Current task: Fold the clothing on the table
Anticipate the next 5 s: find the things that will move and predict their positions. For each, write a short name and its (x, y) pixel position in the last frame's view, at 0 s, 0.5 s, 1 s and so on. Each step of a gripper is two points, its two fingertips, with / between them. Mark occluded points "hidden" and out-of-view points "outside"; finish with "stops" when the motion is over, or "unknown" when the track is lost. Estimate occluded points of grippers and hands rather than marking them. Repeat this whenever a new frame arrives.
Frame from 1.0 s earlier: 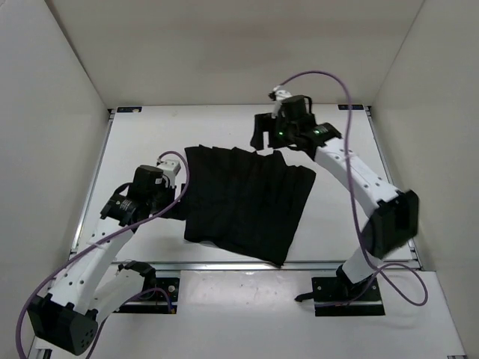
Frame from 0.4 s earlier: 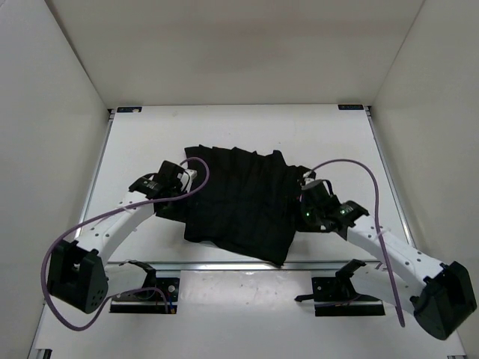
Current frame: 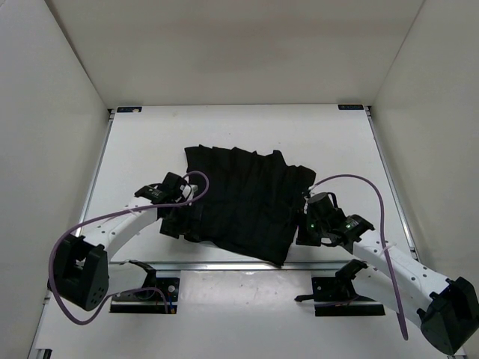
black pleated skirt: (245, 201) (245, 201) (250, 200) (243, 160) (242, 146) (244, 172) (244, 201) (245, 208) (244, 205) stops
left gripper: (178, 239)/(199, 233) (183, 242)/(191, 228) (192, 229)/(192, 226) (191, 153)/(191, 150) (190, 155)/(190, 152) (192, 212)/(192, 210) (190, 232)/(190, 230) (187, 217)/(183, 210) (190, 186)/(177, 169) (192, 172)/(171, 148) (186, 219)/(172, 191)
right gripper: (296, 244)/(290, 220) (296, 242)/(293, 218) (288, 254)/(290, 248) (289, 170)/(289, 165) (292, 154)/(292, 151) (296, 203)/(296, 200) (299, 234)/(299, 231) (305, 225)/(302, 221) (310, 191)/(301, 185) (315, 175)/(302, 169) (309, 217)/(299, 210)

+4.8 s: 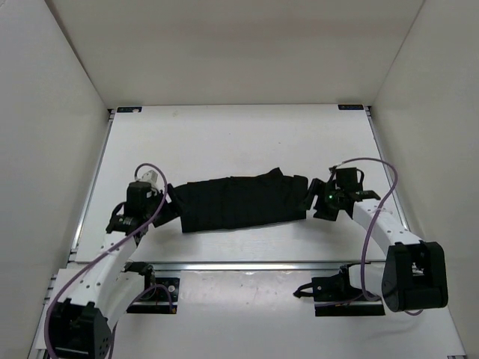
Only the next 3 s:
black pleated skirt: (242, 202) (242, 201) (242, 201) (241, 196) (241, 190) stops
left gripper: (185, 212)/(171, 184) (187, 230)/(174, 202) (184, 230)/(183, 226) (198, 223)/(197, 220) (213, 215)/(211, 212) (213, 215)/(201, 203) (213, 217)/(189, 194)
right gripper: (314, 217)/(302, 209) (302, 217)/(294, 211) (299, 215)/(298, 212) (269, 200)/(262, 185) (238, 185)/(225, 156) (263, 184)/(250, 162) (294, 184)/(280, 171)

